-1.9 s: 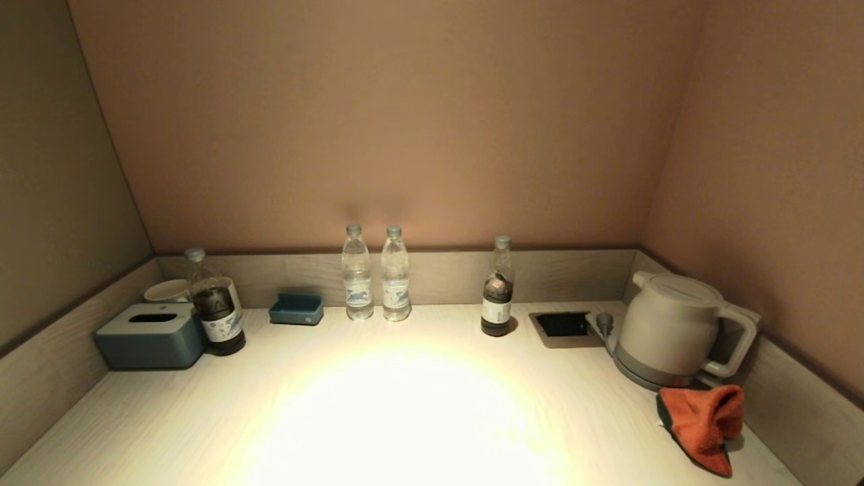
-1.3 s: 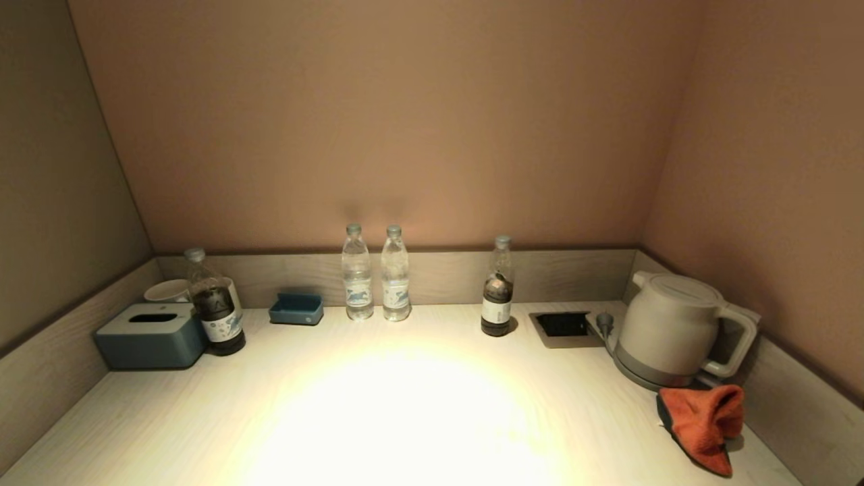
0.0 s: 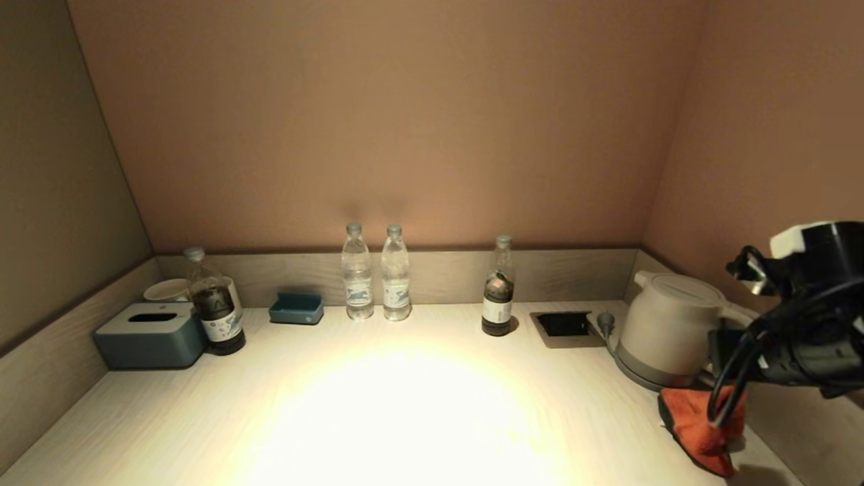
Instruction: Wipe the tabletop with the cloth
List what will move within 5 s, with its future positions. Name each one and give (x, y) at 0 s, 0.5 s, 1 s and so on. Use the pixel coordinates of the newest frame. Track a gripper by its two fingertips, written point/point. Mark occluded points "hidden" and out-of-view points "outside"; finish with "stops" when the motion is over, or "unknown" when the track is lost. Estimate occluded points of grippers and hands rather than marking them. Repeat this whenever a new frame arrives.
orange cloth: (702, 425) (702, 425) (702, 425) (702, 425) (702, 425) (702, 425) (702, 425) (702, 426) (702, 429) (690, 426) (639, 396)
robot's right gripper: (712, 349)/(713, 349) (707, 378)/(707, 378) (705, 392)/(705, 392) (706, 399)/(706, 399) (693, 406)/(717, 411) (674, 382)/(729, 392) (659, 382)/(721, 394) (655, 399)/(720, 414) (665, 408)/(710, 420) (683, 413)/(690, 415) (659, 386)/(666, 387)

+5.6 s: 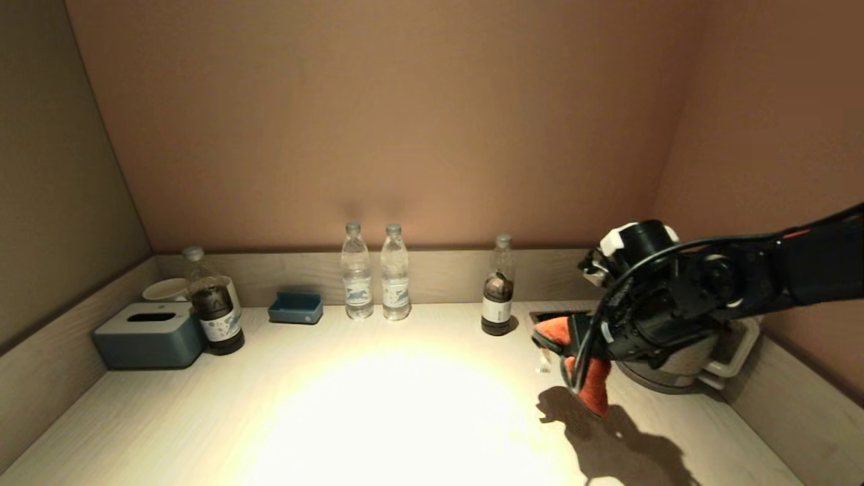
orange cloth: (576, 360) (507, 367) (446, 384) (385, 401) (365, 425) (355, 439) (361, 439) (388, 421) (424, 405) (454, 402) (470, 429)
robot's right gripper: (561, 345)/(568, 345) (494, 349)/(501, 349) (436, 357)/(444, 356) (373, 381)/(381, 379) (348, 406)/(356, 403) (343, 424)/(350, 420) (349, 434)/(356, 430) (389, 404)/(395, 401) (424, 383)/(430, 380) (445, 380)/(451, 378) (466, 425)/(473, 422)

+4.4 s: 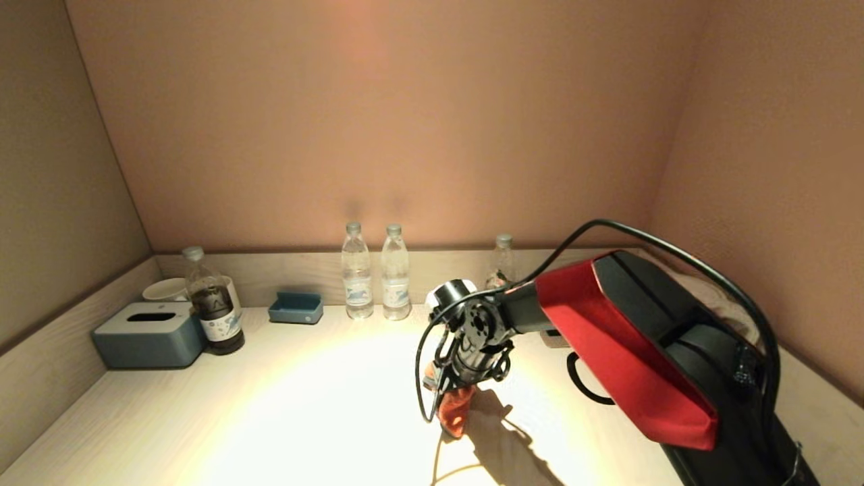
orange cloth: (451, 397) (467, 424) (459, 446) (425, 459) (423, 465) (449, 461) (491, 446) (513, 430) (471, 409) (392, 409) (360, 417)
robot's right gripper: (443, 378)/(449, 376) (462, 416)/(469, 414) (448, 430)/(455, 427) (398, 437)/(406, 432) (399, 458)/(406, 454) (442, 457)/(449, 453) (482, 427)/(489, 425) (502, 407)/(509, 405) (461, 392)/(468, 390) (374, 385)/(381, 382) (339, 407)/(346, 403)

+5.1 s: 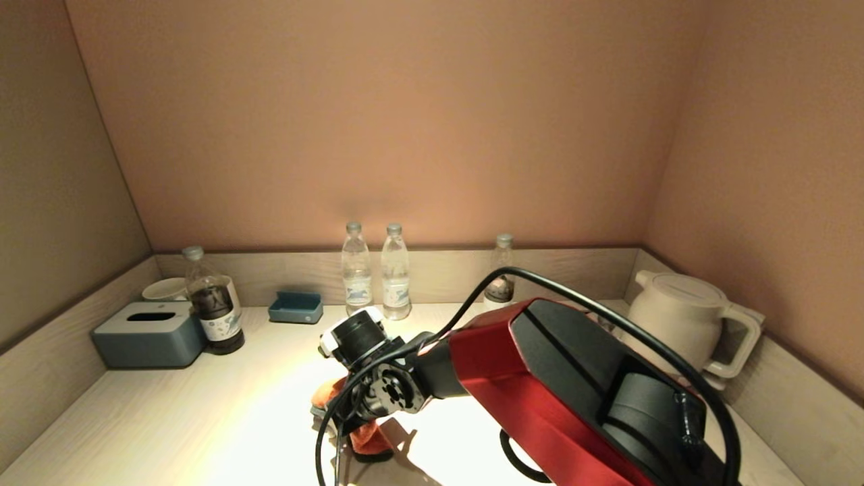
orange cloth: (355, 420) (374, 422) (437, 424) (474, 437) (421, 456) (346, 475) (340, 474) (392, 456) (466, 440) (551, 433) (604, 451)
robot's right gripper: (337, 405)/(344, 401) (368, 406)/(374, 403) (436, 409)/(442, 406) (477, 428)/(484, 425) (419, 429)/(426, 424) (334, 465)/(342, 459) (308, 477)/(316, 471) (377, 445)/(384, 441) (477, 421)/(483, 419) (563, 410)/(570, 409) (606, 443)/(613, 442)

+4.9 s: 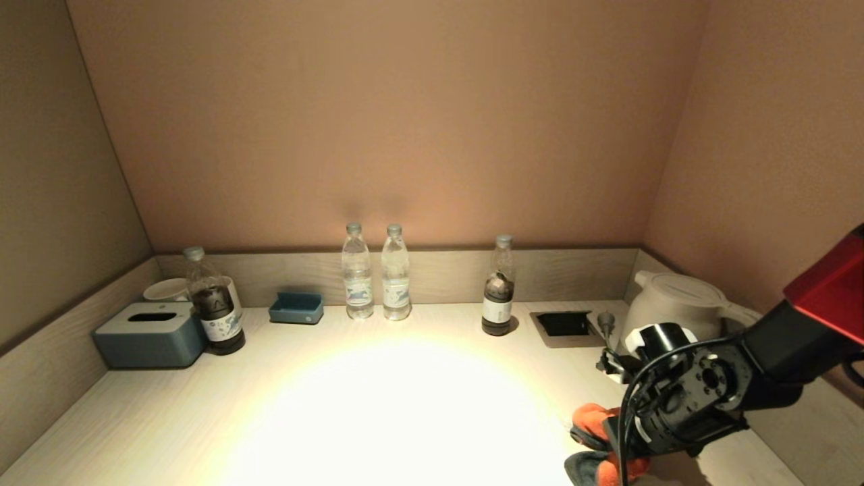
orange cloth: (606, 451) (589, 455) (532, 441) (442, 412) (383, 412) (414, 444) (449, 437) (485, 427) (515, 431) (540, 436) (565, 440)
robot's right gripper: (603, 440)/(610, 438) (596, 457)/(603, 454) (515, 433)/(521, 429) (439, 391)/(446, 388) (367, 391)/(375, 387) (410, 432)/(417, 428) (453, 416)/(460, 413) (489, 407)/(496, 405) (521, 419)/(528, 418) (555, 435)/(562, 434) (570, 437)/(577, 435)

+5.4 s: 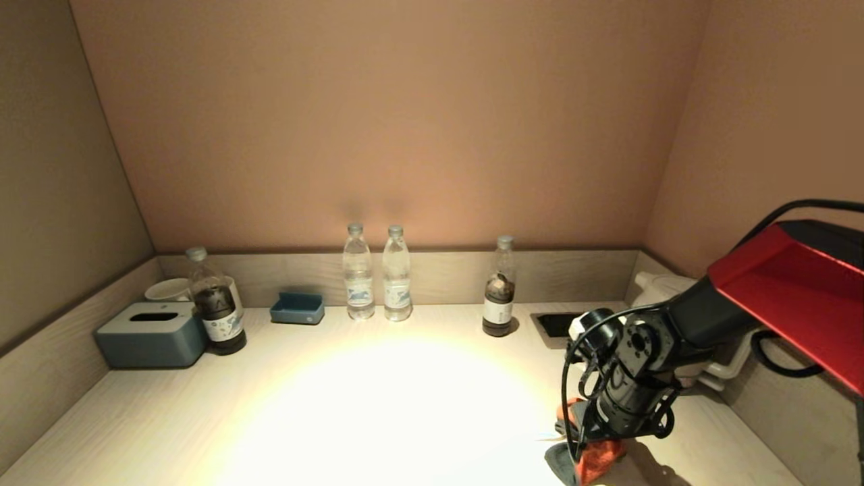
orange cloth: (585, 444) (638, 461) (694, 450) (731, 452) (734, 433) (725, 429) (715, 431) stops
robot's right gripper: (592, 445)/(599, 444) (638, 453)/(646, 452) (683, 434)/(692, 433) (714, 429)/(723, 428) (725, 411)/(733, 409) (714, 399)/(722, 396) (696, 406)/(737, 389) (692, 385)/(749, 363) (689, 333)/(757, 311) (709, 269)/(745, 261) (742, 225)/(743, 225)

